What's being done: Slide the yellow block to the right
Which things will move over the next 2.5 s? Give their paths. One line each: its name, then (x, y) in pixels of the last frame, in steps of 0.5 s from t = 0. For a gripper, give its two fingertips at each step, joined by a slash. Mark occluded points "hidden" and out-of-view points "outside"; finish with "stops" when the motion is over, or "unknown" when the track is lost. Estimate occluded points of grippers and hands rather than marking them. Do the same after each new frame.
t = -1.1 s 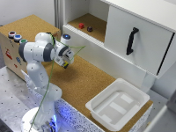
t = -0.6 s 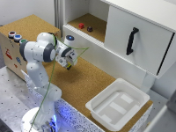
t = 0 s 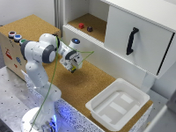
yellow block: (73, 69) (77, 71) (79, 73) (84, 76) (88, 80) (93, 83)
gripper: (72, 65)/(72, 65) (76, 67)/(76, 67) (79, 69)/(79, 69) (84, 73)/(84, 73) (90, 76)/(90, 76) (94, 77)/(94, 77)

